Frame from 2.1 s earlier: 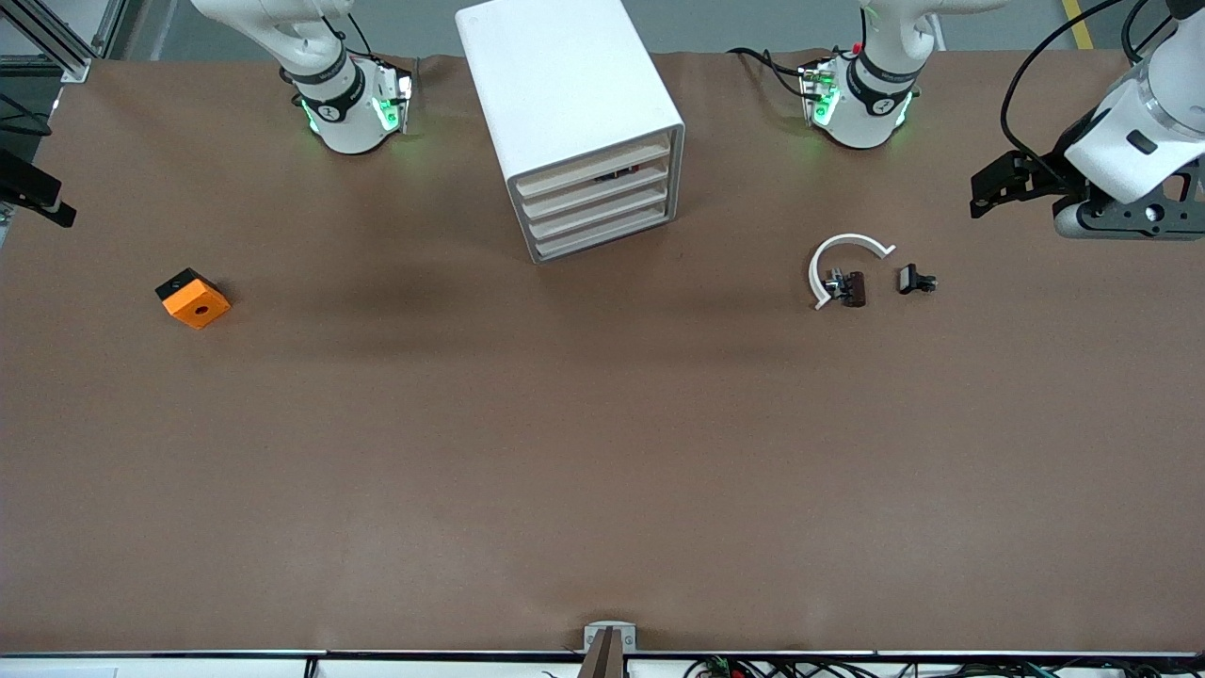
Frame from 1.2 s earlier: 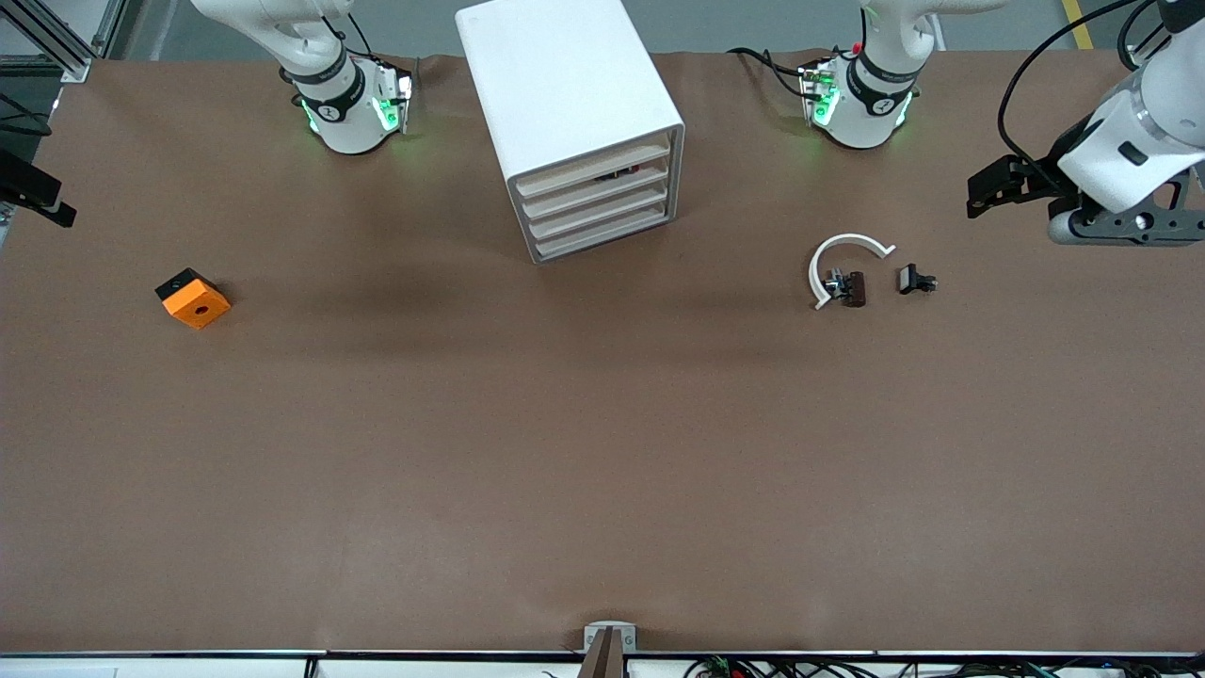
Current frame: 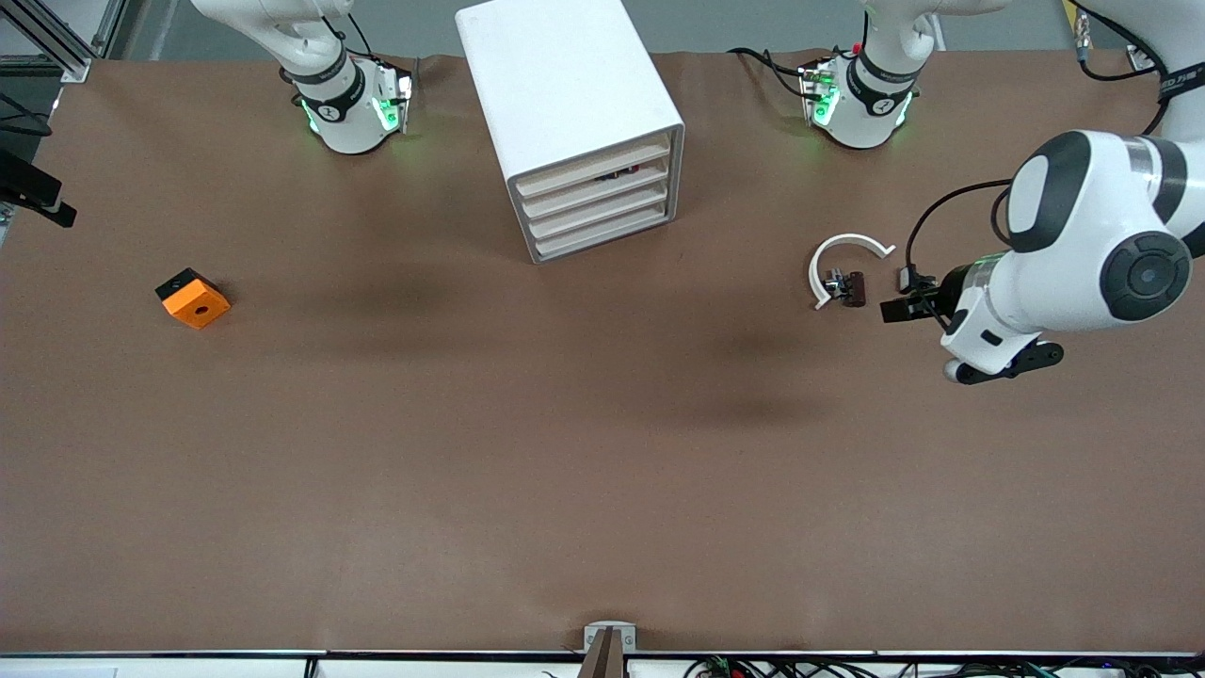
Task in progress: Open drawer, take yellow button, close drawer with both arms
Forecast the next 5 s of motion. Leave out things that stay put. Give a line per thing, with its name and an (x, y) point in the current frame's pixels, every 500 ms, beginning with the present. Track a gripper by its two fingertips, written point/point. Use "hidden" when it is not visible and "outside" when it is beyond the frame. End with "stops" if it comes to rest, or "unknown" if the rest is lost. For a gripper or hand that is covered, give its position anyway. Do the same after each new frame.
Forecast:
robot's left gripper: (888, 310)/(948, 295) (837, 327)/(891, 303) (780, 328)/(824, 293) (733, 329)/(764, 284) (714, 287)/(738, 241) (703, 246)/(719, 201) (690, 229)/(698, 189) (681, 199)/(685, 163) (665, 172)/(667, 150) (658, 162)/(660, 143) (653, 153)/(654, 137)
robot's right gripper: outside/(70, 220) outside/(70, 220) outside/(70, 220) outside/(72, 220) (6, 232)/(86, 233) (35, 253)/(113, 253) (57, 274)/(132, 273) (71, 306)/(143, 306) (68, 308)/(140, 309) (73, 307)/(144, 314) (90, 302)/(155, 322)

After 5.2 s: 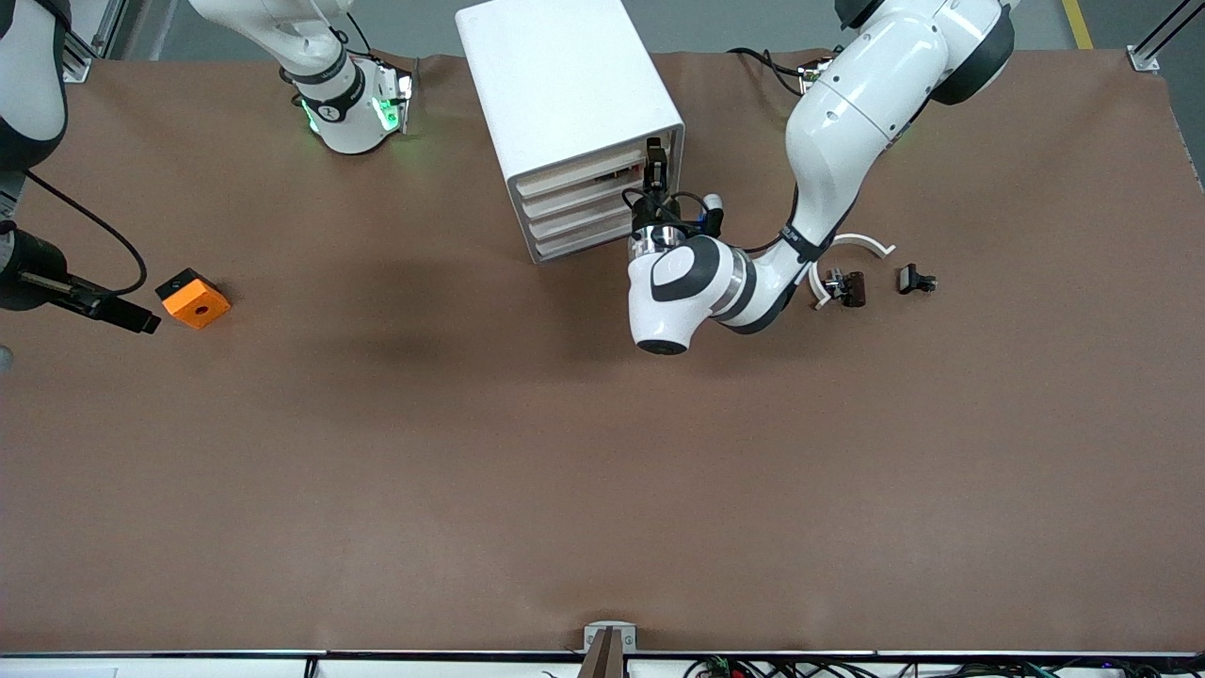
white drawer: (572, 104) (575, 112) (578, 121) (581, 131) (592, 151) (602, 172) (610, 188) (612, 193) (614, 198) stops
robot's left gripper: (652, 147)/(652, 137) (652, 145)/(653, 139) (653, 147)/(653, 141) (665, 167)/(665, 161) (673, 181)/(673, 175) (686, 205)/(686, 200) (693, 218)/(693, 212) (696, 224)/(696, 218) (703, 230)/(703, 225) (709, 241)/(710, 218) (716, 249)/(718, 214)
robot's right gripper: (91, 298)/(152, 325) (103, 294)/(159, 329) (163, 290)/(216, 329) (263, 275)/(306, 323) (367, 250)/(396, 307) (476, 193)/(494, 254) (549, 179)/(562, 237) (614, 194)/(628, 247) (635, 185)/(654, 235) (642, 177)/(664, 226) (640, 181)/(663, 229)

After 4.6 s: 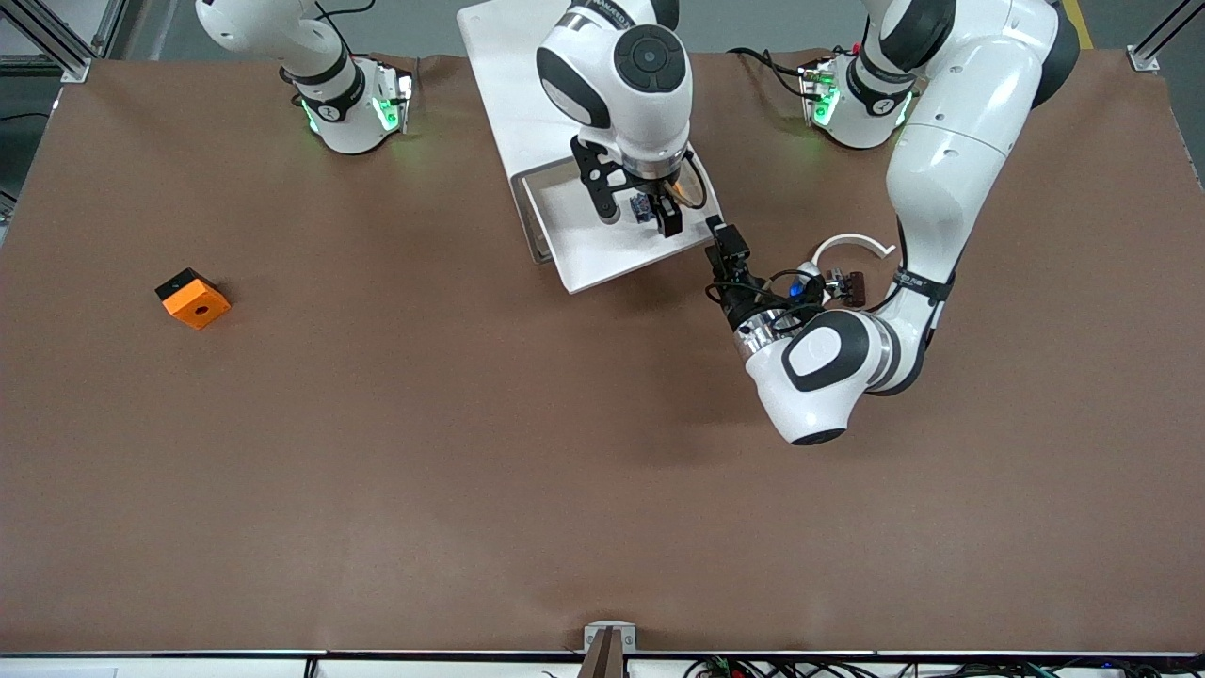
yellow button with black body: (657, 203) (651, 209) (651, 209) (649, 216) (646, 222) (633, 229) (548, 241) (435, 262) (331, 284) (274, 309) (226, 333)
robot's left gripper: (710, 244)/(711, 217) (716, 249)/(718, 214) (717, 249)/(719, 215) (723, 258)/(737, 219) (729, 263)/(762, 221) (737, 300)/(780, 262) (716, 349)/(759, 311) (699, 351)/(748, 320) (671, 356)/(721, 328) (647, 348)/(699, 323) (619, 324)/(671, 303)
robot's right gripper: (642, 178)/(663, 227) (640, 181)/(663, 229) (639, 185)/(661, 230) (629, 191)/(650, 236) (633, 208)/(643, 229) (613, 227)/(624, 250) (522, 244)/(542, 264) (408, 278)/(433, 293) (315, 304)/(341, 312) (233, 333)/(259, 335) (187, 347)/(211, 348)

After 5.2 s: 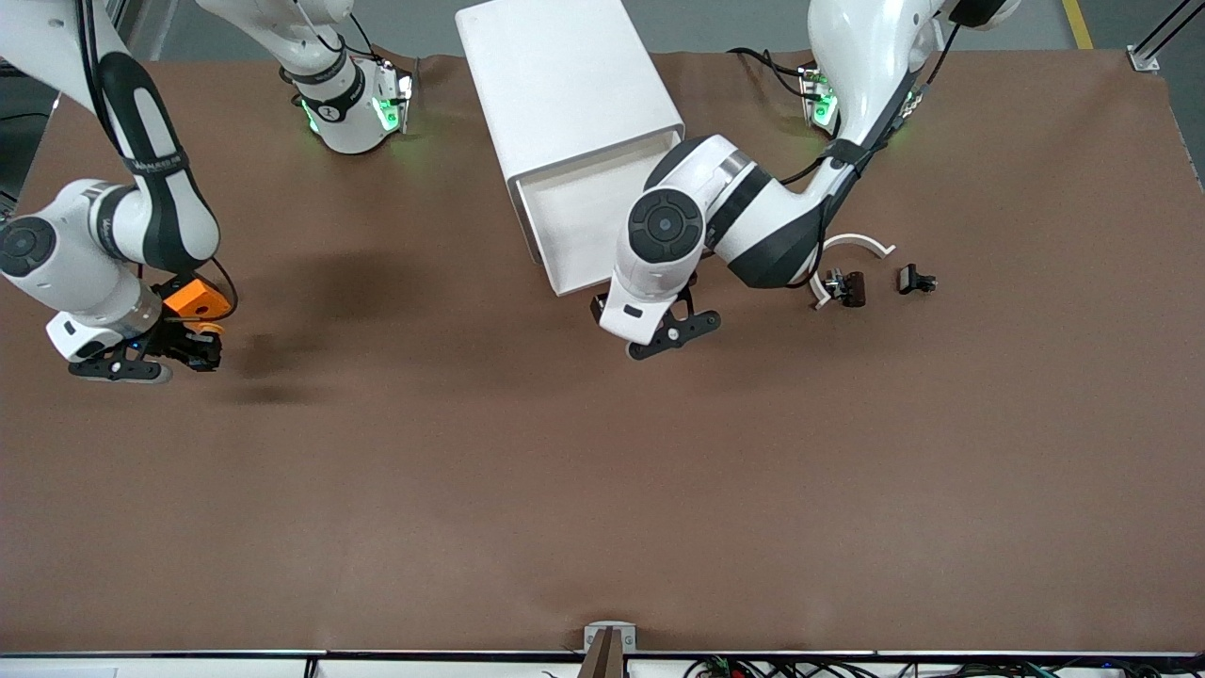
white drawer: (608, 203) (606, 198) (595, 170) (581, 127) (572, 105) stops
yellow button with black body: (203, 345) (226, 354) stops
robot's left gripper: (613, 312)/(665, 291) (597, 292)/(648, 271) (579, 269)/(629, 246) (561, 242)/(609, 219) (549, 223)/(596, 198) (544, 216)/(590, 188) (541, 211)/(585, 182) (546, 224)/(589, 193) (600, 299)/(639, 261) (680, 327)/(725, 291) (839, 304)/(899, 278)
robot's right gripper: (189, 360)/(212, 362) (208, 366)/(230, 367) (211, 366)/(233, 367) (207, 366)/(240, 368) (197, 361)/(247, 361) (172, 311)/(226, 308) (101, 280)/(164, 278) (51, 271)/(123, 274) (50, 277)/(122, 280) (52, 239)/(126, 242) (23, 183)/(102, 187)

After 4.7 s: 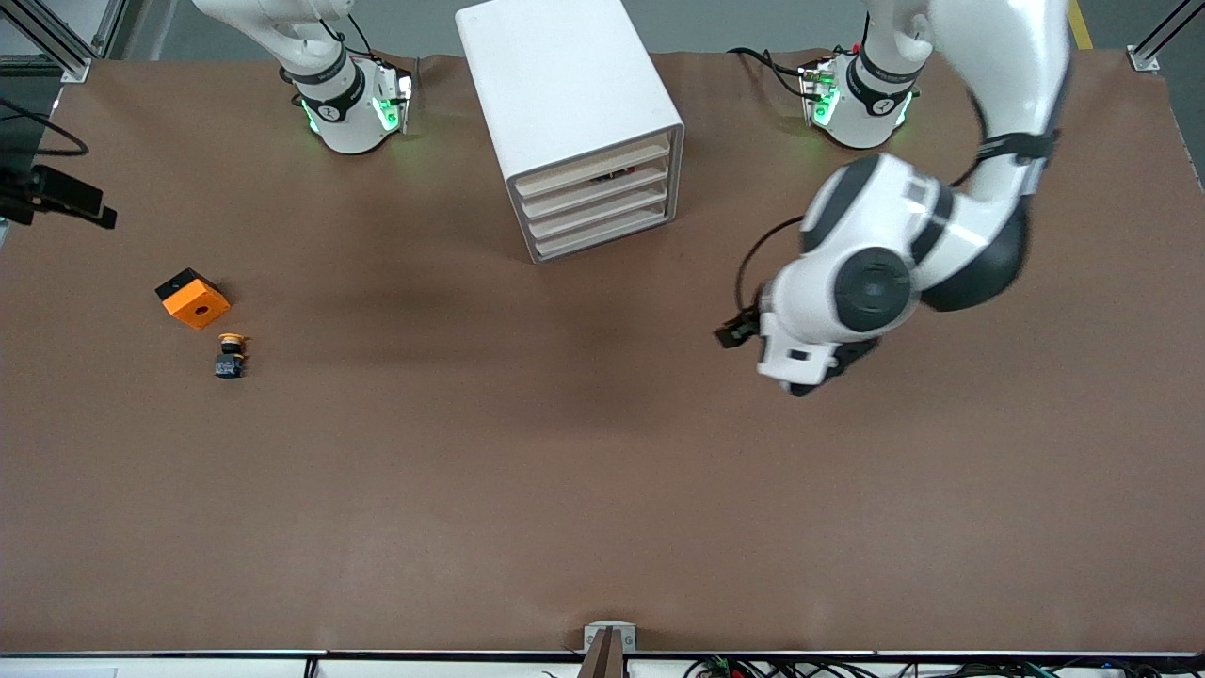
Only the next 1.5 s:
robot's left gripper: (731, 327)/(781, 293) (879, 284)/(942, 264) (938, 230)/(1004, 223) (958, 194)/(1025, 190)
robot's right gripper: (36, 217)/(113, 221) (42, 197)/(118, 200) (41, 198)/(117, 201) (28, 188)/(105, 190)

